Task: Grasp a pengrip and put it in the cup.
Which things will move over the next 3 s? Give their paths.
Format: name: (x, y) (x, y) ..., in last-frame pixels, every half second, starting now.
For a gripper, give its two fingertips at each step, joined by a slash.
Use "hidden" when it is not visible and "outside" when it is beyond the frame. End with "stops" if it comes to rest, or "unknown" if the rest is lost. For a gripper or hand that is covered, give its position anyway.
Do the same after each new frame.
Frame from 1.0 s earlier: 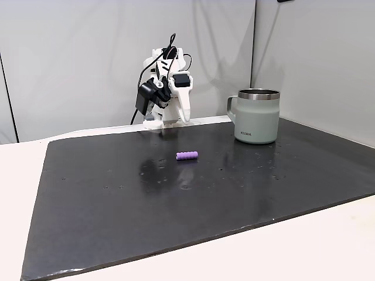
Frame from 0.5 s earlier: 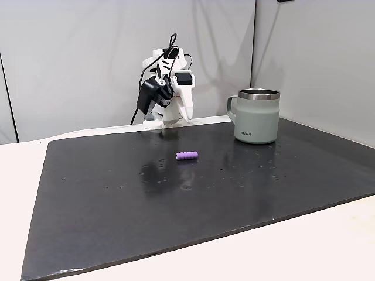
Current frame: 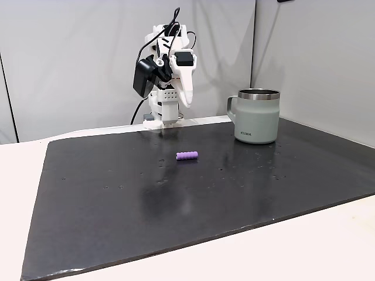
purple pen grip: (187, 156) (187, 156) (187, 156) (186, 149) (192, 139) (223, 114) (254, 89)
white robot gripper: (189, 105)/(187, 107) (177, 130)/(175, 131) (185, 155)/(182, 151) (183, 151)/(182, 148) (189, 142)/(188, 140) (223, 116)/(219, 115) (257, 90)/(250, 90)

